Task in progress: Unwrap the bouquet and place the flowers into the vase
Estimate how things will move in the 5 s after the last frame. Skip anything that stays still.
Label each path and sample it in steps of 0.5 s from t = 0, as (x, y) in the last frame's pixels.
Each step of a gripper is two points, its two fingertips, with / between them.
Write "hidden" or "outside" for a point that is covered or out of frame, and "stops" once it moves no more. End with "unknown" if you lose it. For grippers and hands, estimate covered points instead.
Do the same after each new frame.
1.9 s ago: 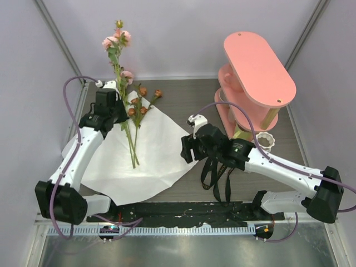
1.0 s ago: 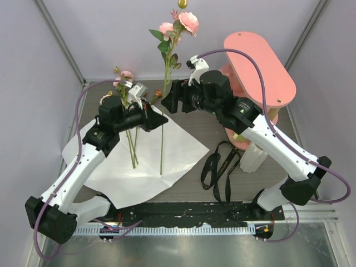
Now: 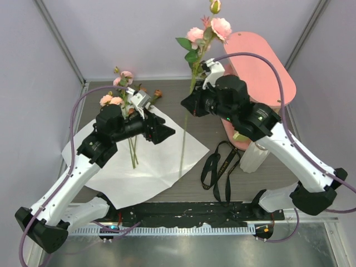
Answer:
pink rose stem with bud: (196, 75) (333, 86) (317, 64) (314, 69) (304, 73) (298, 84) (297, 98) (296, 108) (295, 114) (303, 124) (310, 121)
white ribbed vase: (257, 153) (257, 153) (257, 153) (268, 159) (259, 155) (256, 152) stops
robot's right gripper: (184, 101)/(185, 101) (317, 76)/(319, 76) (300, 74)/(302, 75) (292, 80)/(294, 80) (276, 83)/(278, 83) (278, 98)/(280, 98) (271, 111)/(273, 111) (269, 120)/(271, 121) (264, 124)/(273, 126) (259, 127)/(283, 134) (252, 142)/(275, 148)

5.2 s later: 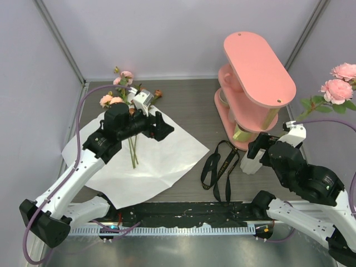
brown rose stem: (140, 116) (140, 116) (140, 116) (140, 116) (146, 111) (163, 99) (179, 93) (190, 97) (204, 93) (218, 90) (265, 79)
robot's left gripper: (160, 120)/(174, 128) (142, 118)/(158, 120) (132, 131)/(142, 130) (133, 135)/(141, 135) (137, 136)/(137, 136) (149, 120)/(149, 120) (177, 129)/(178, 129) (182, 134)/(182, 134) (187, 140)/(187, 140) (185, 138)/(192, 145) (182, 136)/(191, 145)
robot's right gripper: (249, 144)/(272, 149) (219, 129)/(242, 127) (177, 156)/(194, 146) (175, 159)/(192, 148) (177, 155)/(195, 145) (177, 149)/(194, 143) (177, 126)/(192, 123) (186, 121)/(195, 120) (186, 126)/(193, 126) (197, 124)/(197, 124) (278, 90)/(279, 90)

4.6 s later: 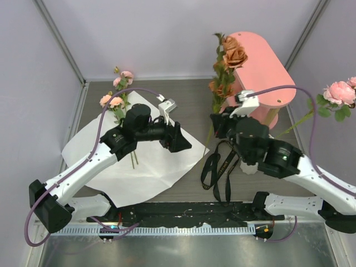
brown rose stem: (222, 89) (282, 75) (287, 78) (281, 84) (284, 82) (284, 93) (284, 104) (283, 115) (279, 119) (274, 123) (269, 121)
robot's right gripper: (214, 114)/(214, 114) (298, 90)/(299, 90) (278, 97)/(279, 97) (271, 101)/(272, 101) (273, 98)/(274, 98) (260, 111)/(261, 111) (268, 121)/(270, 121) (267, 126)/(275, 127) (260, 124)/(286, 127) (257, 127)/(283, 128) (218, 146)/(235, 134)

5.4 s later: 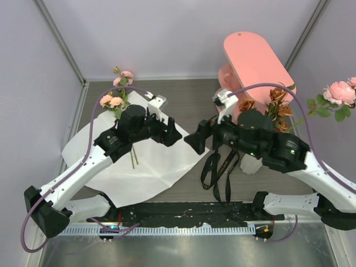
pink rose stem with bud: (126, 108) (126, 108) (126, 108) (126, 108) (126, 108) (133, 105) (147, 96) (156, 91) (158, 76) (163, 64) (172, 59)
robot's left gripper: (168, 127)/(181, 134) (123, 119)/(133, 114) (125, 130)/(128, 128) (127, 130)/(130, 128) (128, 132)/(131, 131) (134, 131)/(134, 131) (140, 116)/(140, 115) (147, 119)/(147, 119) (147, 109)/(147, 109) (147, 102)/(147, 102) (153, 103)/(153, 103)
robot's right gripper: (184, 138)/(202, 126) (162, 146)/(180, 136) (161, 152)/(177, 141) (164, 152)/(180, 141) (164, 152)/(180, 141) (164, 152)/(180, 141) (165, 140)/(183, 135) (168, 129)/(186, 130) (158, 117)/(177, 120) (159, 92)/(178, 98) (168, 74)/(181, 80)

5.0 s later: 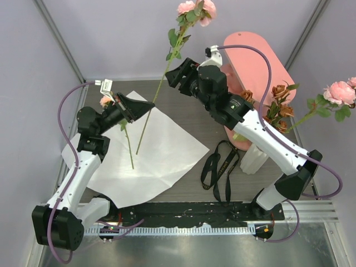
pink rose stem with bud: (172, 58) (183, 63) (194, 64) (198, 64) (275, 69) (307, 70) (311, 67) (301, 67) (293, 76) (287, 90) (286, 101)
robot's left gripper: (153, 103)/(154, 103) (156, 105)/(156, 105) (163, 111)/(163, 111) (163, 111)/(166, 115) (164, 112)/(166, 116) (164, 113)/(167, 117) (165, 113)/(168, 118) stops
robot's right gripper: (167, 74)/(181, 79) (169, 73)/(183, 77) (173, 73)/(180, 74) (186, 77)/(187, 76) (248, 88)/(249, 87) (296, 81)/(298, 81) (296, 69)/(298, 69) (283, 71)/(285, 71) (272, 90)/(274, 90) (266, 110)/(268, 110) (264, 119)/(266, 119)

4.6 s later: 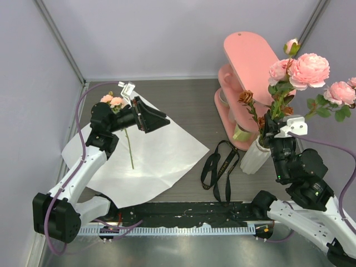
pink rose stem with bud: (285, 95) (287, 104) (289, 114) (278, 110) (258, 114) (256, 107) (255, 104) (251, 110) (252, 109) (252, 108) (253, 104)
robot's left gripper: (166, 115)/(169, 120) (166, 115)/(170, 121) (167, 117)/(171, 123) (167, 117)/(171, 123) (165, 116)/(170, 122) (131, 113)/(146, 109) (120, 129)/(125, 127) (123, 136)/(128, 135) (125, 135)/(127, 135) (126, 134)/(126, 134) (126, 125)/(126, 124)
robot's right gripper: (265, 114)/(267, 113) (263, 121)/(266, 121) (257, 126)/(272, 125) (253, 127)/(277, 129) (246, 146)/(267, 148) (206, 158)/(221, 150) (193, 163)/(205, 153) (193, 165)/(204, 153) (192, 165)/(203, 154) (187, 161)/(199, 152) (178, 154)/(194, 149)

